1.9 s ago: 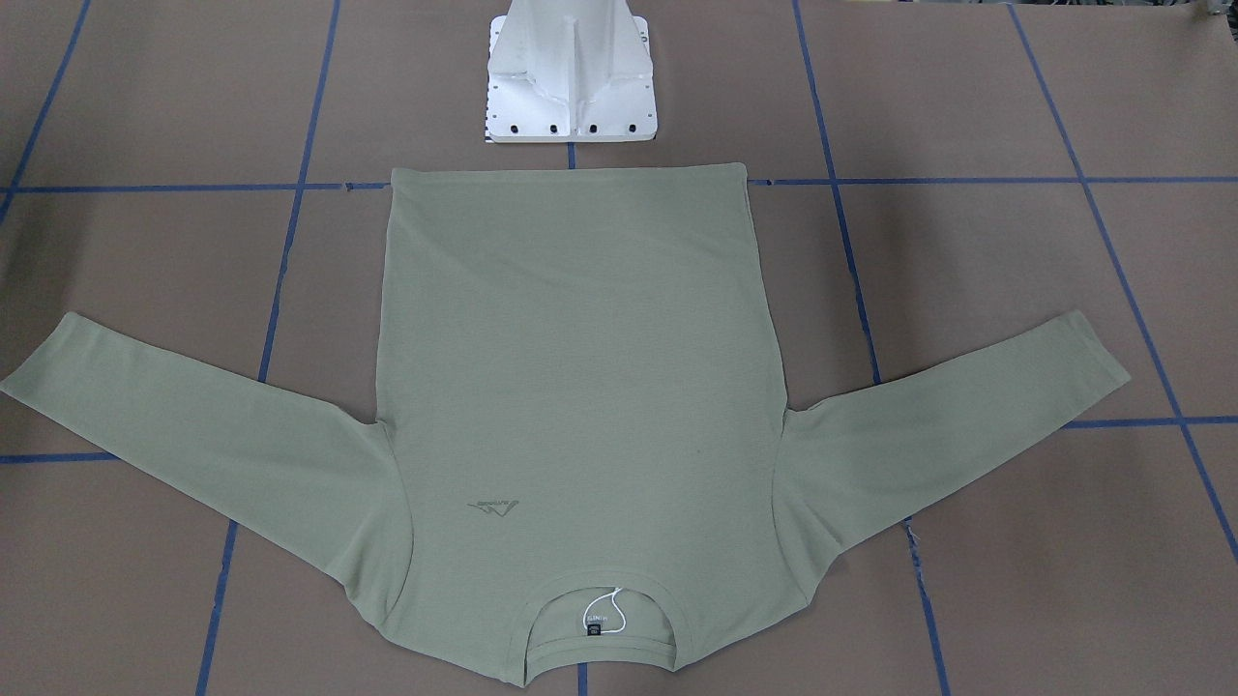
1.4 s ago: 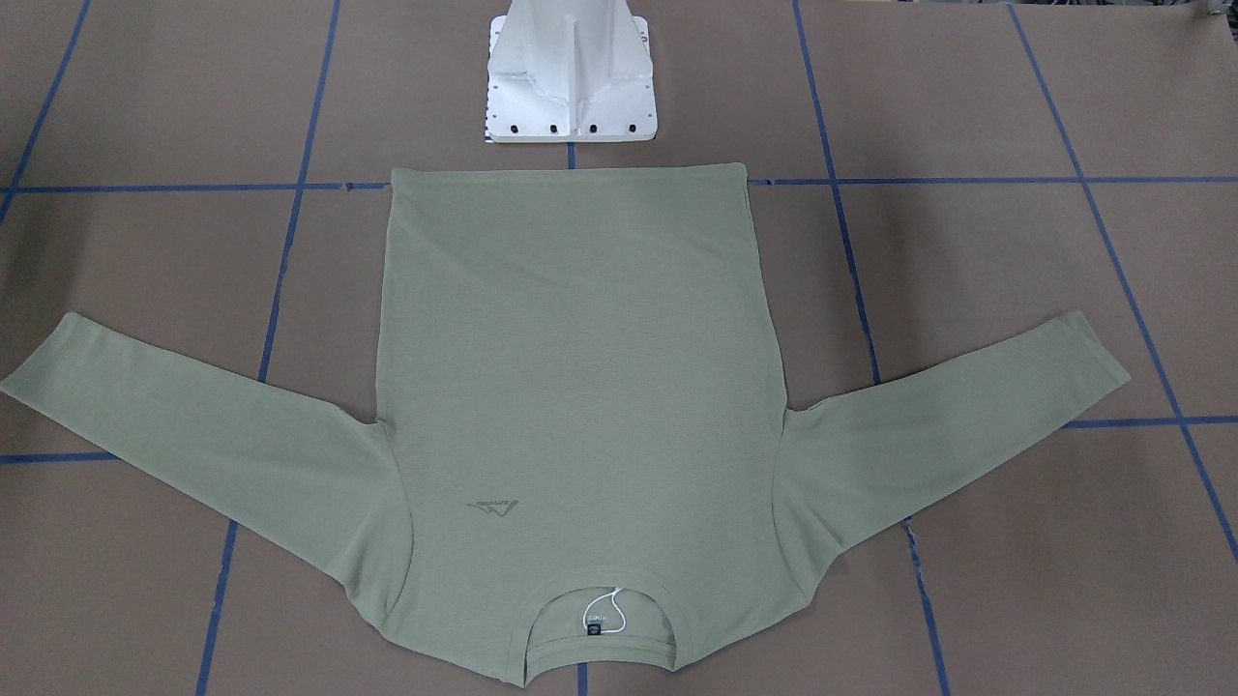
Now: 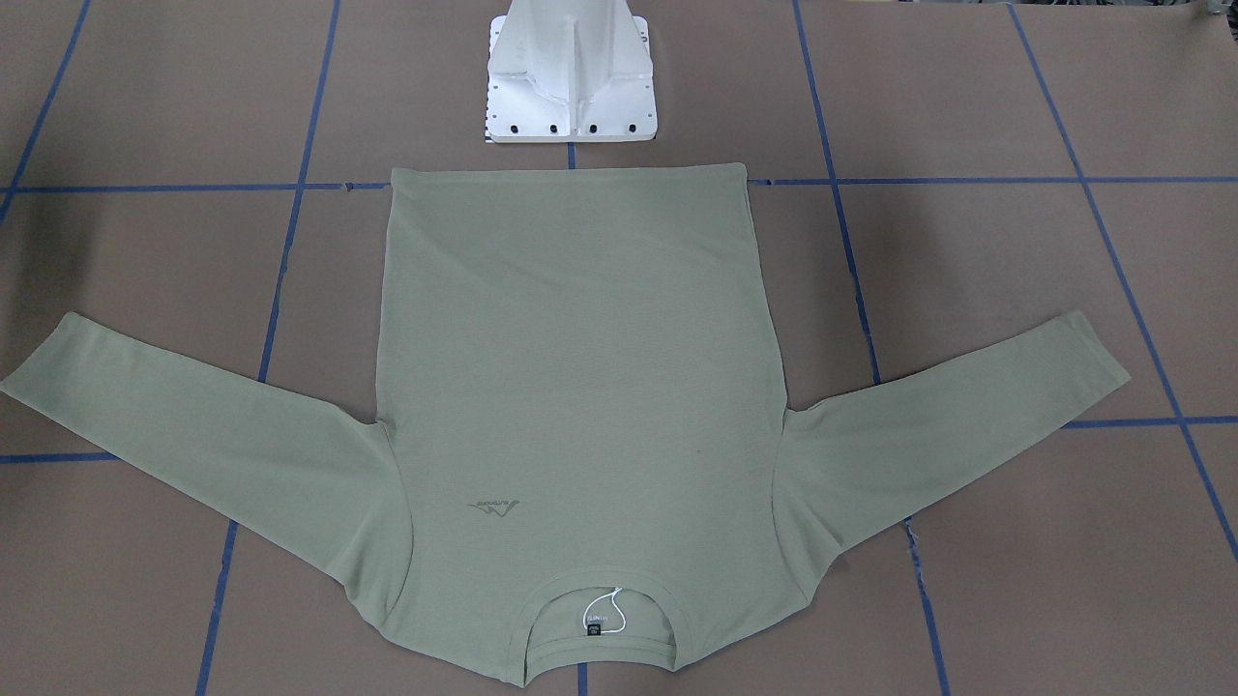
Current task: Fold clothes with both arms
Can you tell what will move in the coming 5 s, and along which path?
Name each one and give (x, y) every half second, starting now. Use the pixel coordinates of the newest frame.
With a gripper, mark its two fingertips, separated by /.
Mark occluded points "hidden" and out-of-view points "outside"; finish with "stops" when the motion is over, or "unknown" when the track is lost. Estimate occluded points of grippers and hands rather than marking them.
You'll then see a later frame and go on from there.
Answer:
robot's right gripper: outside outside (10, 338)/outside (44, 356)/outside (54, 369)/outside (53, 371)/outside (56, 370)/outside (55, 369)/outside (47, 374)/(18, 379) (41, 374)/(39, 375) (59, 364)/(57, 364)

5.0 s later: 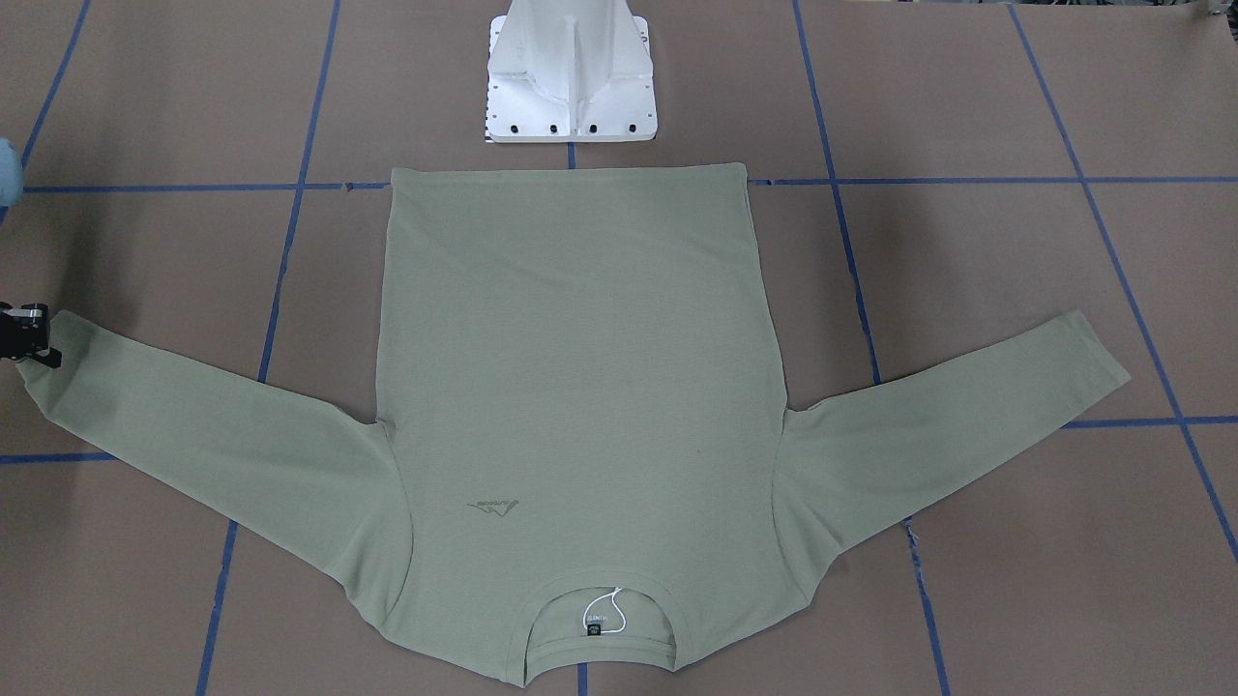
green long-sleeved shirt: (578, 423) (589, 424) (601, 425) (616, 424) (629, 423) (634, 423) stops
robot's right gripper: (56, 364)/(54, 365) (109, 377)/(108, 377) (260, 403)/(259, 403) (410, 438)/(408, 439) (586, 421)/(584, 421) (694, 388)/(692, 389) (713, 383)/(711, 384) (739, 405)/(737, 405) (756, 412)/(744, 416) (796, 393)/(731, 419) (749, 365)/(674, 382)

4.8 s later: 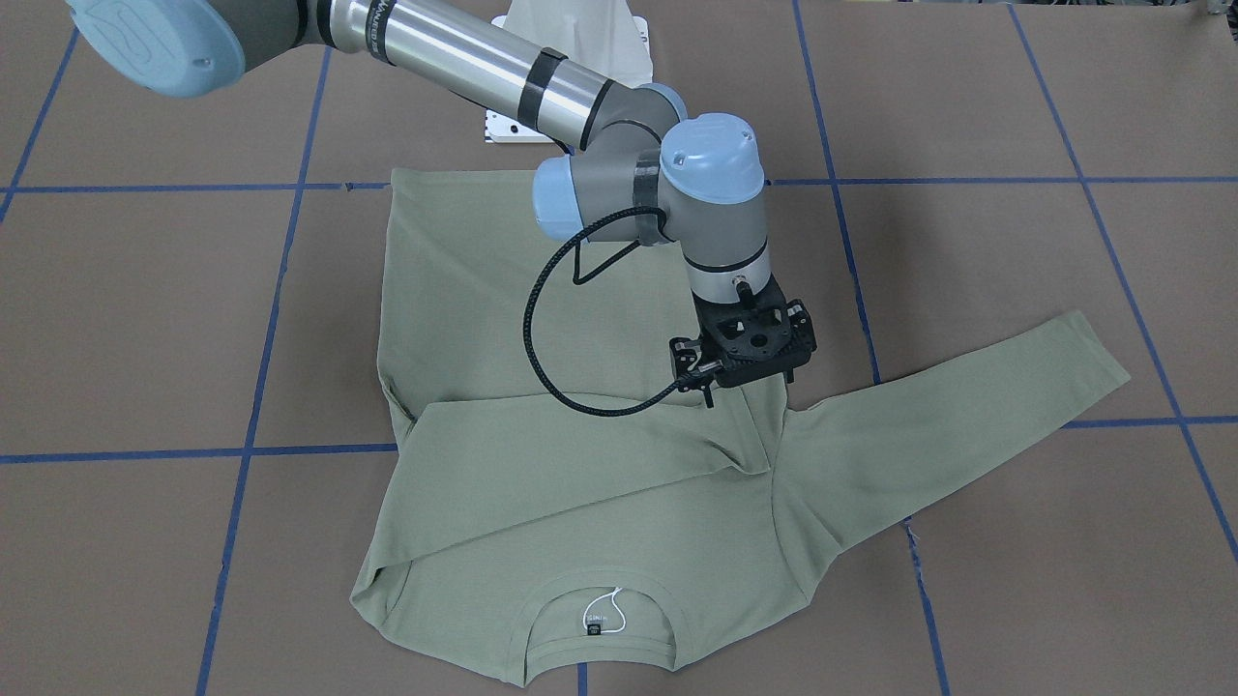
robot's left gripper: outside outside/(1186, 318) (1189, 334)/(1132, 336) (1135, 349)/(1081, 359) (1136, 354)/(1079, 364) (1135, 354)/(1081, 363) (1135, 354)/(1081, 363) (1136, 354)/(1082, 364) (1134, 355)/(1083, 364) stops
robot's right gripper: (784, 381)/(711, 403) (672, 352)/(592, 360) (529, 348)/(445, 349) (432, 341)/(344, 346) (400, 326)/(311, 334) stops

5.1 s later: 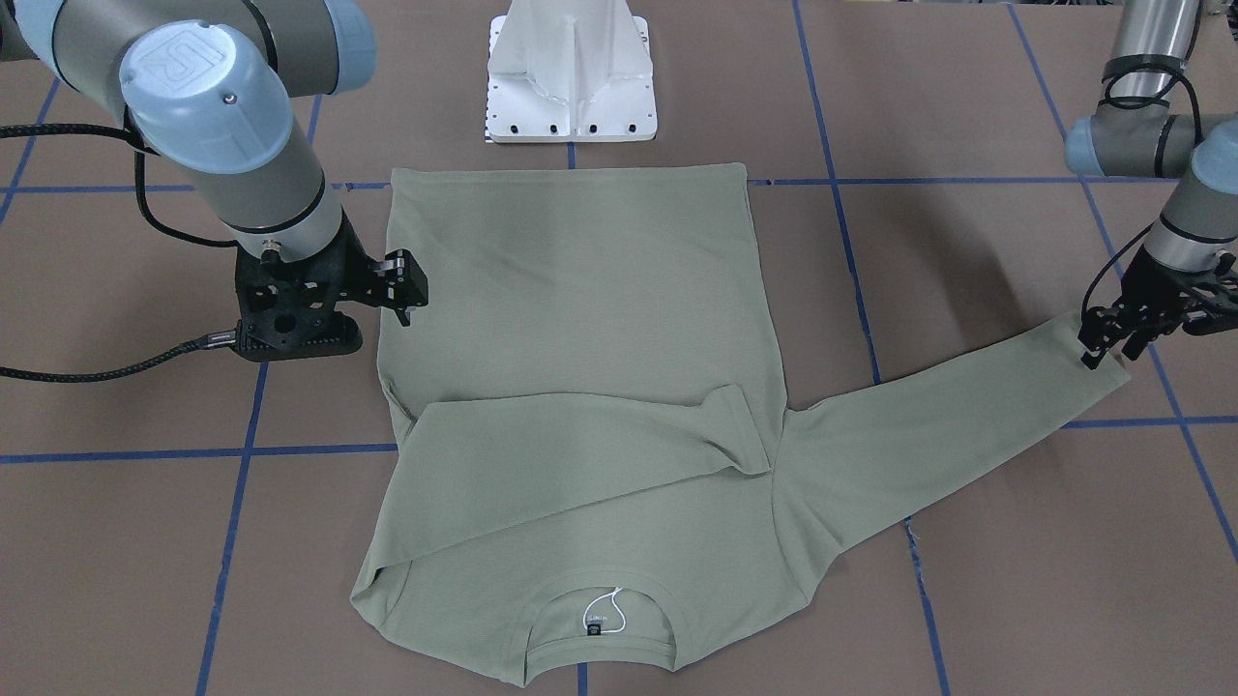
green long-sleeved shirt: (642, 421) (642, 421) (642, 421) (642, 421) (642, 421) (640, 421) (632, 421) (624, 421) (608, 421) (591, 420) (588, 420)
robot's left gripper: (1125, 358)/(1087, 366) (1124, 359)/(1087, 366) (1123, 359)/(1085, 366) (1122, 359)/(1086, 366) (1109, 363)/(1094, 366) (1095, 361)/(1092, 362) (1050, 340)/(1047, 340) (962, 355)/(959, 355) (817, 369)/(814, 370) (652, 357)/(649, 358) (502, 330)/(498, 331)
robot's right gripper: (403, 319)/(314, 327) (403, 317)/(314, 325) (401, 316)/(312, 324) (400, 316)/(311, 324) (398, 317)/(308, 325) (393, 319)/(302, 327) (357, 301)/(266, 308) (298, 274)/(209, 280) (267, 274)/(176, 280) (250, 272)/(159, 278) (235, 271)/(143, 275)

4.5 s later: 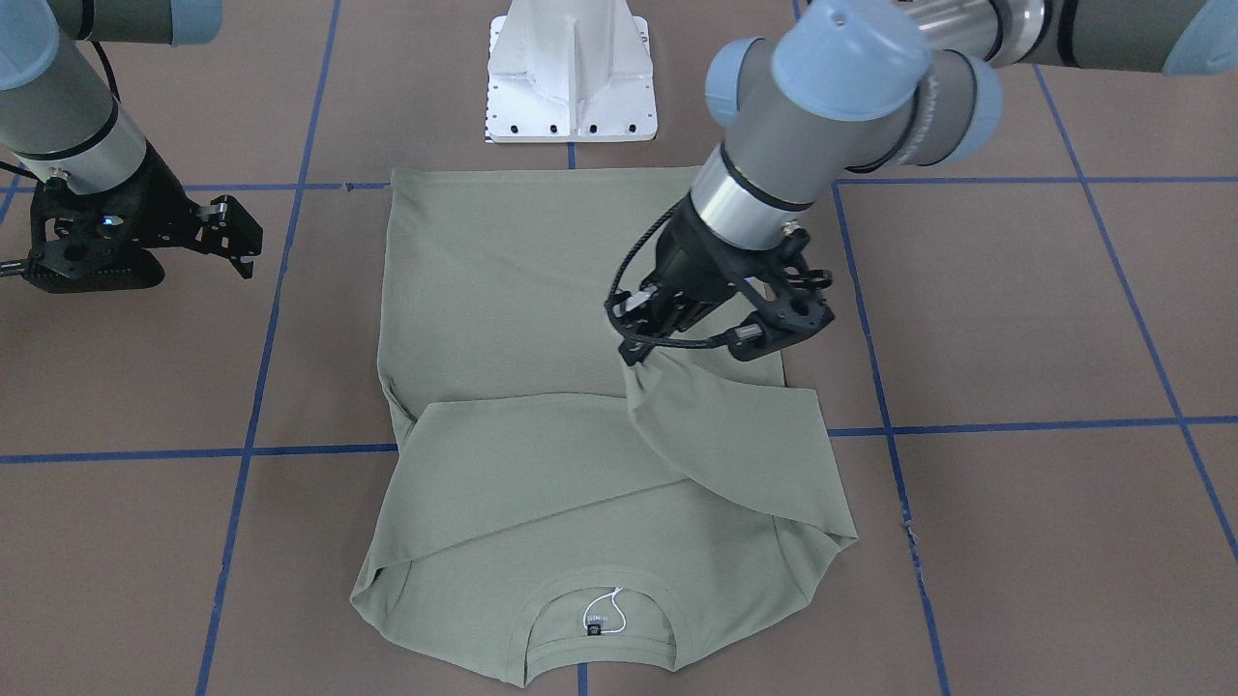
robot's left gripper: (638, 355)/(634, 356) (493, 331)/(490, 331) (464, 362)/(460, 363) (443, 376)/(439, 377) (455, 370)/(406, 376) (538, 360)/(473, 364) (650, 309)/(584, 309) (757, 257)/(691, 249) (784, 225)/(718, 214) stops
robot's right gripper: (247, 272)/(156, 277) (234, 271)/(143, 275) (234, 272)/(142, 276) (224, 274)/(132, 277) (220, 276)/(128, 278) (225, 276)/(134, 280) (305, 263)/(226, 266) (399, 230)/(329, 232) (445, 193)/(381, 195) (435, 188)/(374, 189) (432, 190)/(372, 188)

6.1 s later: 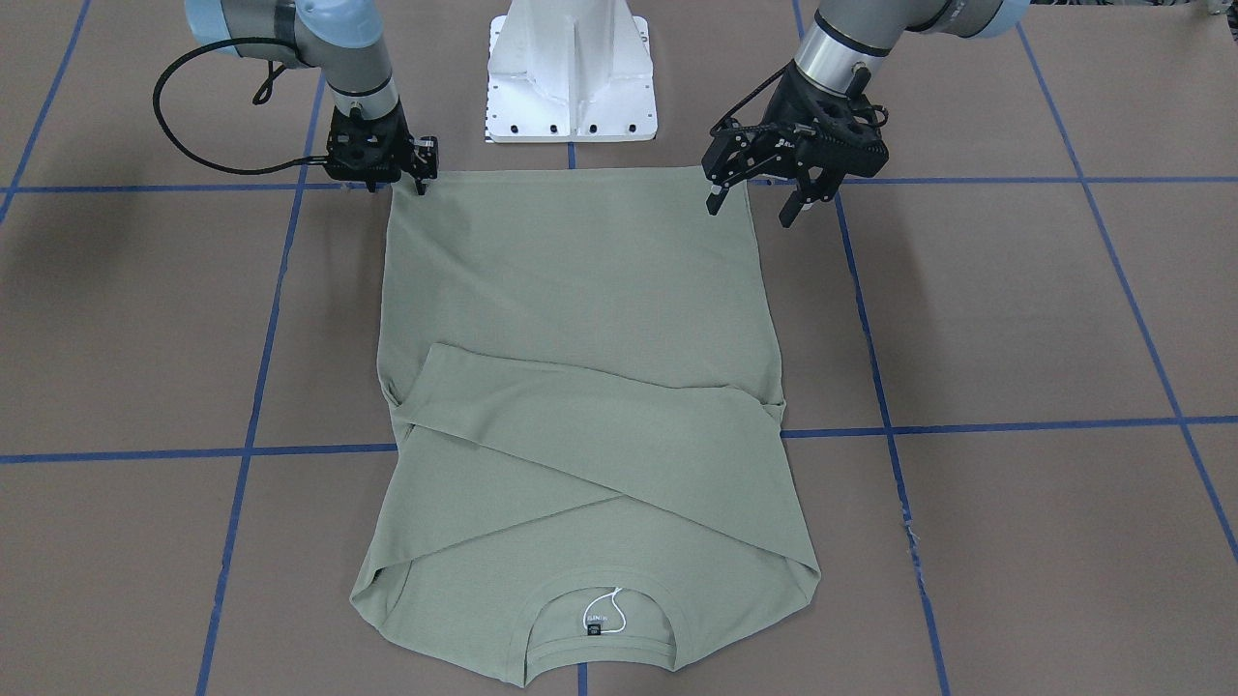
robot's left gripper: (779, 224)/(713, 212) (779, 224)/(712, 211) (777, 224)/(711, 211) (780, 226)/(714, 214) (769, 201)/(709, 199) (757, 172)/(702, 176) (752, 169)/(702, 175) (754, 173)/(709, 180) (751, 175)/(714, 181) stops
robot's right gripper: (421, 194)/(376, 192) (420, 191)/(382, 189) (411, 189)/(400, 189) (415, 175)/(412, 175) (420, 164)/(417, 164) stops

